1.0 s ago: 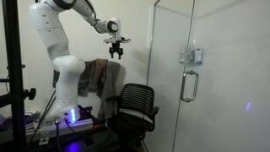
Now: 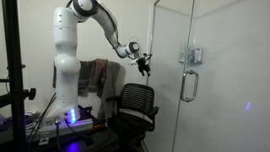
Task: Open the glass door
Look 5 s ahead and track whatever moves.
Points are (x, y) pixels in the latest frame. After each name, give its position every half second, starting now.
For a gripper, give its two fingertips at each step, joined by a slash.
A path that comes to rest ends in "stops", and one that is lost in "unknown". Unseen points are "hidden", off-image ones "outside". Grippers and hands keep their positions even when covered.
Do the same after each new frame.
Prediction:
black two-finger gripper: (143, 76)/(149, 76) (147, 75)/(152, 75) (163, 80)/(167, 77) (163, 82)/(168, 80) (164, 88)/(171, 89) (170, 86)/(176, 87) (174, 85)/(180, 86) (184, 80)/(191, 79) (187, 81)/(193, 79) (188, 80)/(191, 79) (186, 79)/(188, 78)

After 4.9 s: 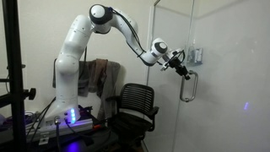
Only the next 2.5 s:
glass door with metal handle: (226, 78) (222, 78) (219, 78) (217, 78) (215, 78) (214, 78)
black two-finger gripper: (187, 79)/(189, 79) (178, 79)/(181, 77) (173, 78)/(176, 76) (168, 77)/(171, 75) (164, 77)/(167, 76) (162, 77)/(165, 76)

